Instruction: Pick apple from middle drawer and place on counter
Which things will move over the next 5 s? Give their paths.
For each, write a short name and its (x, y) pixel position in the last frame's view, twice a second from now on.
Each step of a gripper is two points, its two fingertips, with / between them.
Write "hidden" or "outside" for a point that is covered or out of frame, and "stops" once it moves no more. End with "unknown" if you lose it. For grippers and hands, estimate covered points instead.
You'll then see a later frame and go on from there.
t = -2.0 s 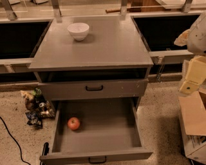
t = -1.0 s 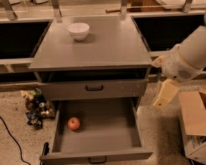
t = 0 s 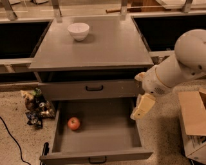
robot gripper: (133, 118)/(135, 78) (121, 124)/(125, 87) (110, 127)/(117, 94) (109, 128)/(116, 95) (107, 130)/(113, 99) (101, 135)/(108, 105) (94, 137)/(103, 109) (90, 135)/(99, 110) (88, 134)/(97, 110) (85, 134)/(94, 110) (81, 134)/(89, 109)

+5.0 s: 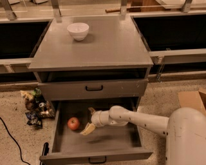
red apple: (74, 124) (74, 124) (74, 123) (74, 123) (73, 122) (77, 122) (81, 121) (82, 121) (83, 121) (85, 118) (90, 111)
robot gripper: (81, 134)/(89, 109) (78, 135)/(84, 109) (76, 134)/(80, 111) (74, 132)/(78, 113) (73, 130)/(75, 116) (77, 130)/(79, 115) (80, 130)/(82, 114) (81, 130)/(83, 114) (82, 130)/(84, 112) (84, 128)/(85, 108) (89, 122)/(90, 102)

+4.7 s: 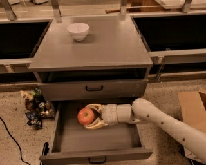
red apple: (86, 116) (91, 109) (97, 101) (103, 90) (107, 82) (111, 73) (118, 57) (122, 47) (122, 43) (123, 38) (122, 36)
robot gripper: (85, 127)/(86, 107) (91, 119)/(91, 99) (96, 112)/(97, 91) (102, 101)/(103, 80) (106, 93)/(107, 71) (110, 84)/(112, 62) (117, 68)/(120, 46) (120, 58)/(124, 36) (119, 52)/(125, 33) (119, 45)/(126, 31) (117, 43)/(125, 31)

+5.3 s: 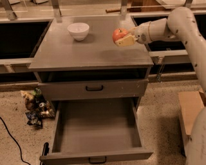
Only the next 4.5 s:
red apple: (121, 37) (115, 40) (115, 39) (116, 37) (118, 37) stops
robot gripper: (116, 43)/(124, 31) (111, 46)/(119, 35) (110, 45)/(118, 34) (111, 43)/(119, 33) (113, 43)/(122, 33) (115, 43)/(123, 33) (115, 43)/(124, 33) (114, 43)/(127, 31) (113, 44)/(135, 28) (116, 41)/(140, 25)

